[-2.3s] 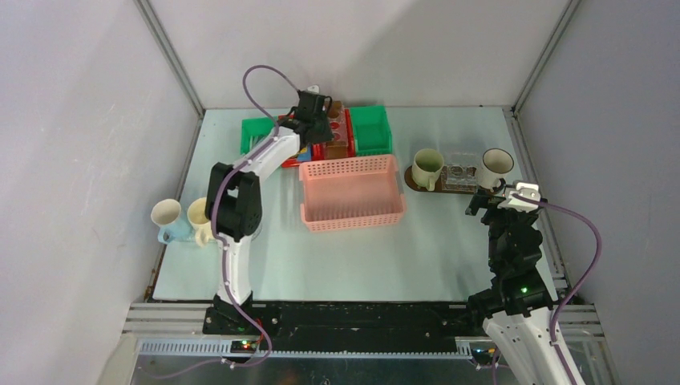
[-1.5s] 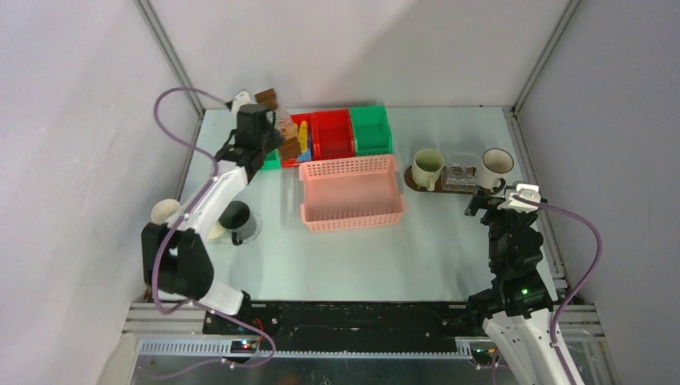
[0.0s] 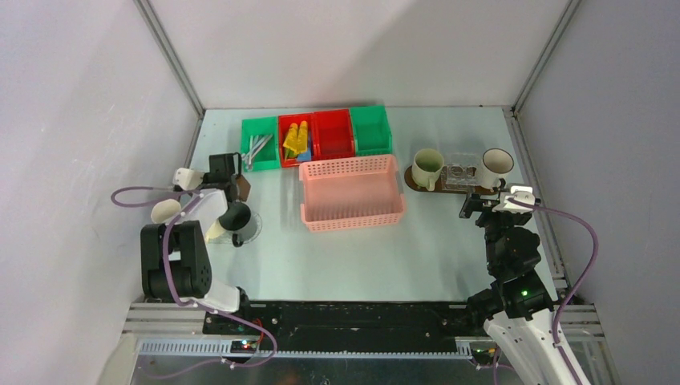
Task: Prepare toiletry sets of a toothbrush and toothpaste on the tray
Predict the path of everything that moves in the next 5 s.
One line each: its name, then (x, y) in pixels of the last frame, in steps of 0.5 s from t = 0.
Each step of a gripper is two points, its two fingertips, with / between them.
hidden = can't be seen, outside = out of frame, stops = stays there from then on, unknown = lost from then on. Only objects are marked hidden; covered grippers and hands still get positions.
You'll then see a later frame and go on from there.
robot's left gripper: (221, 193)/(222, 187) (219, 194)/(223, 175) (216, 174)/(223, 157) (217, 180)/(225, 164) (217, 182)/(220, 172) (215, 187)/(216, 176) (212, 191)/(212, 179) (209, 190)/(210, 170) (209, 172)/(220, 148) (232, 207)/(246, 194) (241, 215)/(250, 208)

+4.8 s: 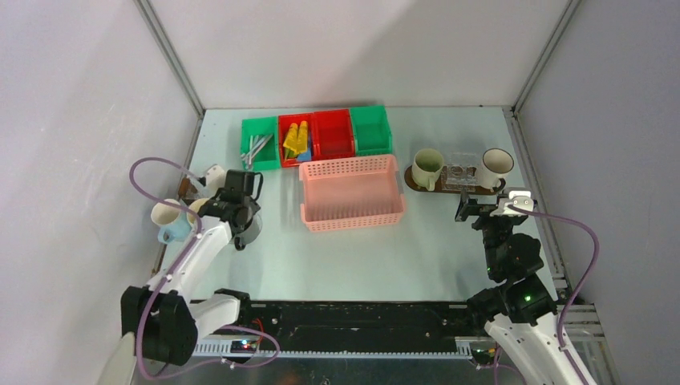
robot's left gripper: (238, 216)/(248, 207) (245, 213)/(248, 210) (243, 211)/(244, 211) (245, 209)/(246, 209) (242, 210)/(251, 205) (237, 187)/(260, 173) (264, 147)/(284, 135) (282, 141)/(292, 136) (284, 145)/(293, 139) (286, 144)/(294, 138) (292, 140)/(292, 140)

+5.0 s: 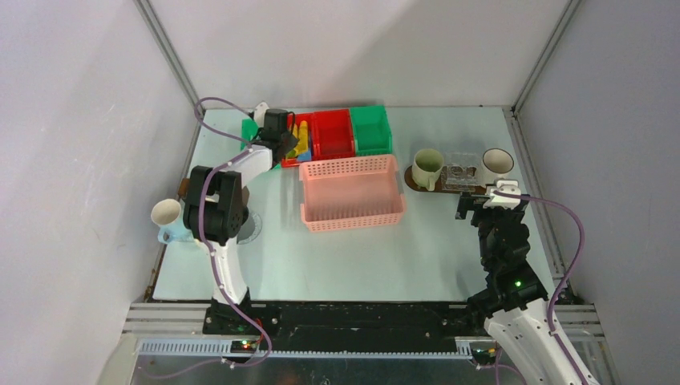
yellow toothpaste tube: (292, 137) (290, 129) (294, 129) (301, 148) (310, 157) (320, 165) (321, 170) (319, 174) (317, 177) hidden hidden
robot's left gripper: (291, 141)/(292, 140) (291, 131)/(291, 131) (290, 135)/(290, 135) (294, 157)/(294, 157) (304, 176)/(304, 176) (312, 176)/(312, 176) (310, 176)/(310, 176) (310, 176)/(310, 176) (299, 182)/(309, 168) (241, 172)/(266, 159) (219, 187)/(251, 176)
robot's right gripper: (466, 190)/(503, 192) (463, 188)/(501, 188) (446, 162)/(485, 154) (376, 176)/(402, 150) (322, 197)/(334, 168) (306, 197)/(311, 183) (311, 185)/(317, 175) (312, 181)/(313, 180) (314, 184)/(314, 184) (352, 164)/(352, 164) (442, 129)/(442, 129)

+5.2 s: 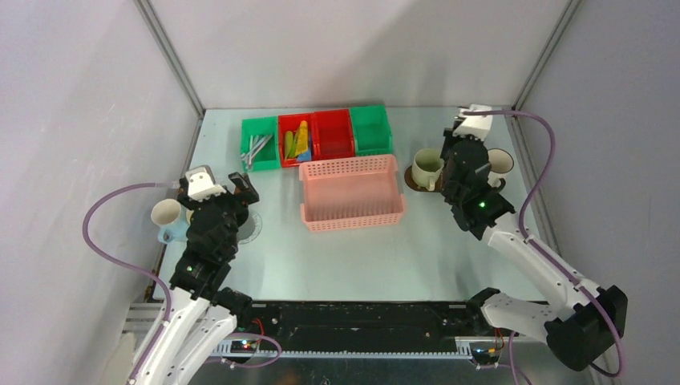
robot's left gripper: (212, 185)/(245, 173) (198, 180)/(233, 168) (203, 180)/(237, 168) (211, 181)/(245, 170) stops
robot's right gripper: (462, 128)/(463, 128) (487, 134)/(488, 134) (486, 136)/(486, 136) (481, 141)/(481, 141) (481, 141)/(481, 141) (480, 137)/(481, 137) (481, 139)/(481, 139) (480, 145)/(481, 145) (479, 146)/(479, 146) (475, 151)/(475, 151) (472, 151)/(474, 153)

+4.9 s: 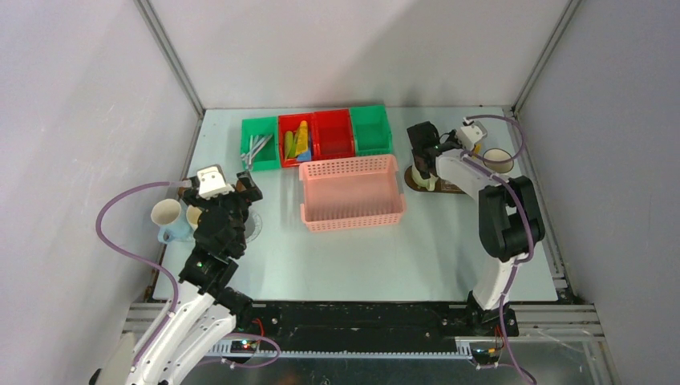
yellow toothpaste tube: (474, 153) hidden hidden hidden hidden hidden (465, 165) stops
robot's left gripper: (213, 181)/(247, 170) (213, 181)/(247, 170) (212, 181)/(246, 170) (214, 181)/(248, 170) (227, 177)/(260, 167) (234, 180)/(265, 170) (250, 173)/(280, 163) (266, 155)/(296, 147) (278, 133)/(305, 126) (287, 138)/(306, 137) (289, 144)/(307, 146)
robot's right gripper: (473, 152)/(473, 153) (474, 149)/(479, 156) (473, 141)/(483, 157) (468, 123)/(484, 149) (470, 119)/(489, 152) (475, 108)/(490, 143) (472, 74)/(469, 107) (407, 53)/(422, 67) (401, 81)/(429, 79) (401, 110)/(431, 106) (404, 117)/(434, 114)

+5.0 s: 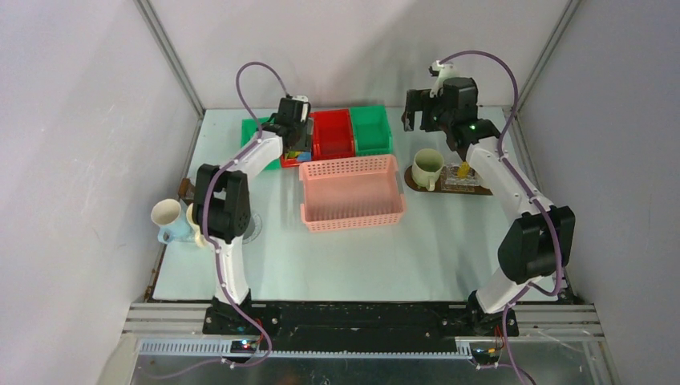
yellow toothpaste tube: (302, 137) hidden hidden hidden hidden hidden (300, 124) (308, 134) (323, 144) hidden (327, 157)
robot's left gripper: (288, 144)/(306, 146) (296, 147)/(311, 150) (298, 147)/(311, 149) (300, 147)/(312, 147) (292, 136)/(304, 136) (287, 134)/(300, 134) (287, 135)/(301, 136) (295, 143)/(307, 143) (307, 151)/(319, 152) (313, 155)/(323, 156) (316, 153)/(316, 153)
robot's right gripper: (404, 117)/(434, 114) (406, 117)/(437, 114) (407, 119)/(438, 116) (409, 116)/(440, 114) (410, 114)/(441, 111) (393, 123)/(422, 112) (367, 132)/(386, 106) (338, 149)/(344, 118) (326, 159)/(327, 132) (321, 162)/(322, 144) (324, 156)/(324, 154)

